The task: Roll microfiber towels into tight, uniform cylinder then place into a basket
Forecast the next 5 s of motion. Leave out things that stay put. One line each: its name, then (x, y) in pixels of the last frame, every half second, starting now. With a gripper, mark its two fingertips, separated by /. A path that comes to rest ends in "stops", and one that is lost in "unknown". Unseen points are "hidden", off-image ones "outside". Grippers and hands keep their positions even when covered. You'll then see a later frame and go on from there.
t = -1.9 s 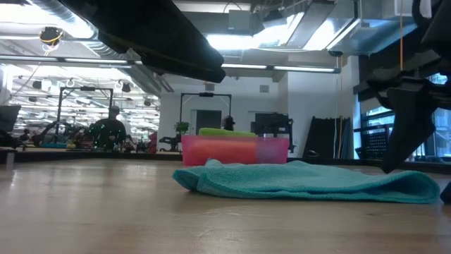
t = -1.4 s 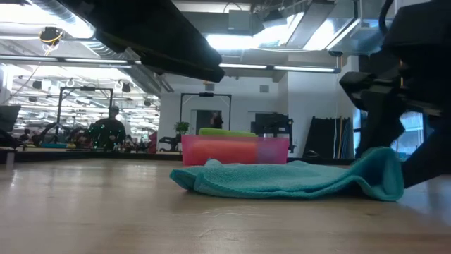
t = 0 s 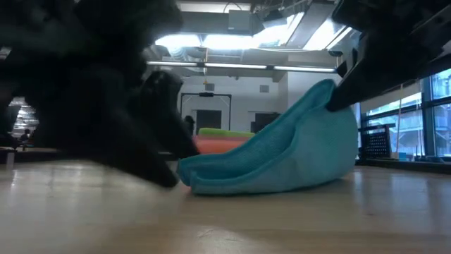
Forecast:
teal microfiber towel: (282, 154) (283, 155) (286, 156) (286, 147) (284, 130) (282, 113) (286, 122) (290, 139) (287, 158) (287, 161) (285, 165)
robot's left gripper: (199, 160)/(175, 179) (212, 168)/(197, 199) (206, 182)/(204, 186) (183, 156)/(183, 156) (183, 74)/(183, 74) (184, 67)/(184, 67) (180, 30)/(180, 30) (188, 108)/(188, 108) (189, 139)/(189, 139) (197, 140)/(197, 140) (198, 140)/(198, 140)
robot's right gripper: (328, 108)/(328, 108) (320, 114)/(320, 114) (324, 116)/(324, 117) (403, 100)/(402, 100) (354, 94)/(354, 95) (351, 73)/(351, 74) (351, 31)/(351, 32) (343, 93)/(343, 93) (329, 133)/(329, 133) (330, 137)/(330, 136) (328, 120)/(330, 120)

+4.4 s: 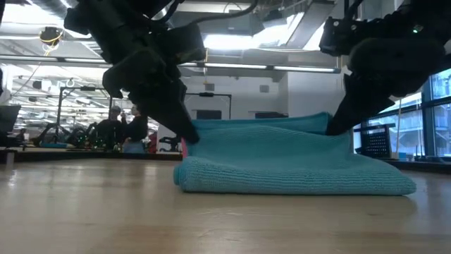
teal microfiber towel: (287, 160) (286, 164) (286, 168) (288, 172) stops
robot's left gripper: (196, 141)/(196, 141) (198, 140)/(198, 140) (200, 140)/(199, 141) (202, 114)/(202, 114) (203, 99)/(203, 96) (206, 50)/(206, 34) (187, 13)/outside (194, 20)/outside (190, 17)/outside (194, 21)/outside (186, 31)/(182, 8)
robot's right gripper: (330, 137)/(331, 137) (331, 127)/(332, 126) (329, 117)/(329, 117) (317, 92)/(317, 94) (326, 90)/(324, 93) (324, 88)/(323, 92) (307, 70)/(307, 78) (285, 58)/(290, 66) stops

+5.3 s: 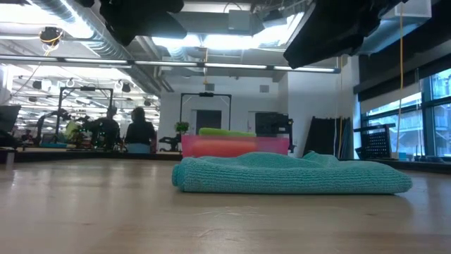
teal microfiber towel: (290, 174) (290, 174) (290, 174) (290, 174) (290, 174) (286, 174) (280, 173) (273, 173) (257, 172) stops
robot's left gripper: (185, 34)/(181, 11) (183, 34)/(179, 8) (189, 86)/(185, 74) (198, 89)/(196, 77) (214, 70)/(216, 51) (216, 71)/(218, 54) (213, 76)/(214, 60) stops
robot's right gripper: (286, 58)/(290, 66) (288, 59)/(291, 68) (297, 54)/(299, 65) outside/(334, 35) (450, 74)/(403, 103) (393, 194)/(383, 192) (365, 196)/(363, 193) (361, 195)/(358, 192) (336, 185)/(338, 182) (342, 188)/(343, 186) (346, 190)/(347, 187)

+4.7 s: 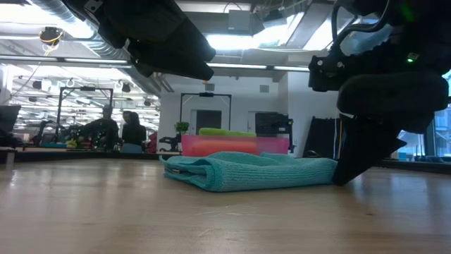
robot's left gripper: (212, 74)/(213, 58) (212, 74)/(212, 58) (211, 74)/(212, 57) (208, 79)/(208, 64) (193, 114)/(198, 114) (192, 123)/(195, 121) (204, 127)/(208, 124) (196, 176)/(197, 179) (192, 166)/(188, 165) (195, 65)/(192, 53) (183, 120)/(185, 114)
robot's right gripper: (344, 189)/(345, 186) (347, 190)/(348, 188) (362, 194)/(361, 191) (375, 177)/(373, 176) (341, 165)/(343, 163) (314, 162)/(316, 159) (259, 150)/(263, 149) (267, 160)/(271, 159) (270, 142)/(273, 141) (299, 109)/(299, 112) (357, 157)/(356, 159)

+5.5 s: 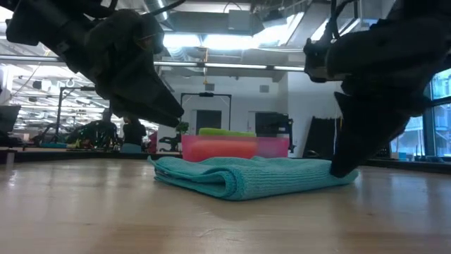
robot's left gripper: (178, 124)/(182, 115) (169, 146)/(174, 143) (167, 152)/(172, 150) (169, 148)/(172, 144) (169, 148)/(172, 144) (169, 148)/(172, 144) (168, 150)/(170, 145) (175, 141)/(175, 134) (189, 118)/(188, 106) stops
robot's right gripper: (339, 177)/(341, 177) (322, 167)/(325, 167) (343, 172)/(345, 170) (325, 168)/(327, 167) (342, 170)/(344, 167) (354, 171)/(355, 169) (351, 132)/(352, 130) (305, 87)/(306, 88) (279, 76)/(272, 82) (327, 180)/(305, 156) (316, 220)/(292, 184)

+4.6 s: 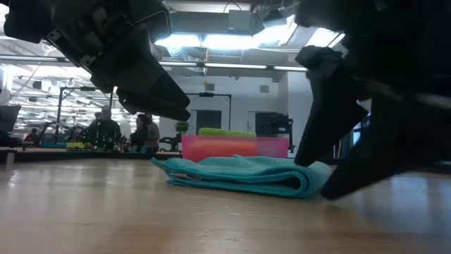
teal microfiber towel: (247, 176) (247, 176) (246, 175) (248, 171) (250, 167) (252, 163) (250, 144) stops
robot's left gripper: (189, 117)/(188, 106) (189, 117)/(188, 106) (189, 117)/(187, 106) (186, 114)/(180, 103) (186, 88)/(172, 79) (185, 91)/(171, 83) (182, 90)/(164, 79) (192, 79)/(171, 60) (202, 125)/(183, 121) (196, 141)/(180, 147) (200, 151)/(186, 163)
robot's right gripper: (326, 197)/(301, 167) (312, 218)/(292, 186) (295, 203)/(293, 197) (288, 145)/(288, 144) (283, 141)/(283, 141) (279, 144)/(279, 144) (269, 113)/(269, 113) (289, 106)/(289, 106) (286, 107)/(286, 108) stops

